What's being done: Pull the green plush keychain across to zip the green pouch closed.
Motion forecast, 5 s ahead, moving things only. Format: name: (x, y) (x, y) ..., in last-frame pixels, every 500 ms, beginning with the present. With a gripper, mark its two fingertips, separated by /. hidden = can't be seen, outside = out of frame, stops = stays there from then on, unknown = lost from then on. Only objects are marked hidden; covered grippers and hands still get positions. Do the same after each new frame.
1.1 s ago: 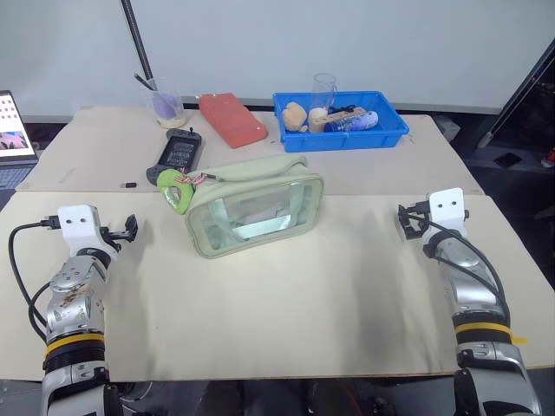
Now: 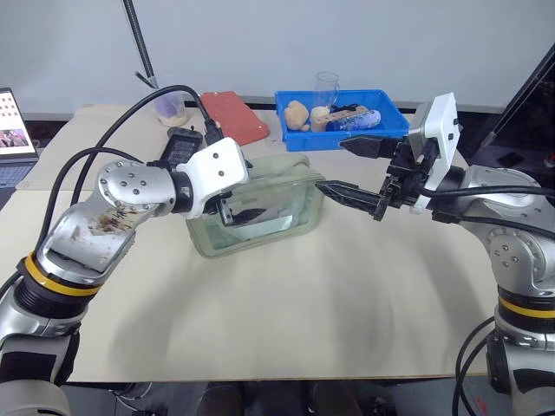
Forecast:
green zip pouch with clear window: (255, 206) (269, 211) (282, 220) (281, 216) (281, 222) stops
green plush keychain: hidden hidden hidden hidden hidden hidden (207, 185) (204, 188) (205, 192) (209, 190) (222, 172)
left gripper: (252, 166)/(266, 210) (262, 189)/(266, 196) (274, 192)/(275, 199) (276, 191)/(276, 200) (280, 198)/(279, 220) (282, 173)/(281, 231) (204, 161)/(221, 205) (165, 165)/(192, 194) (183, 171)/(201, 189) (204, 185)/(208, 190) (219, 158)/(223, 168)
right gripper: (339, 143)/(315, 184) (347, 149)/(322, 191) (363, 147)/(337, 190) (360, 160)/(337, 201) (360, 181)/(341, 220) (356, 199)/(343, 229) (349, 209)/(343, 217) stops

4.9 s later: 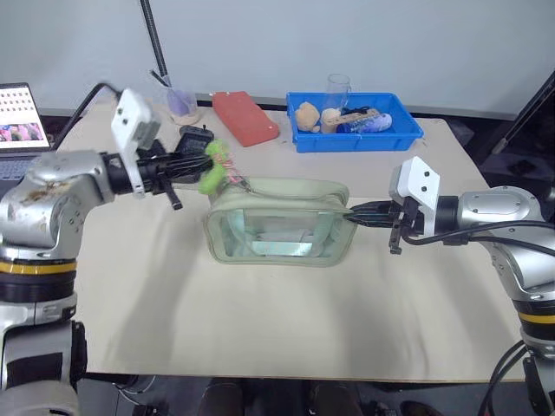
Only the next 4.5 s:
green plush keychain: (214, 167) (256, 189) (257, 186) (257, 185) (254, 182) (259, 181) (271, 176) (327, 155) hidden (362, 230)
left gripper: (211, 159)/(213, 165) (250, 158)/(259, 183) (219, 179)/(233, 216) (213, 203)/(222, 217) (211, 203)/(218, 211) (216, 202)/(223, 210) (217, 201)/(223, 209) (219, 198)/(225, 205) (217, 197)/(223, 205) (215, 193)/(222, 210)
right gripper: (349, 209)/(343, 217) (348, 208)/(342, 216) (348, 207)/(342, 214) (349, 206)/(342, 214) (357, 171)/(345, 207) (262, 166)/(253, 207) (266, 174)/(261, 187) (329, 161)/(325, 167) (345, 223)/(343, 229) (373, 206)/(361, 220)

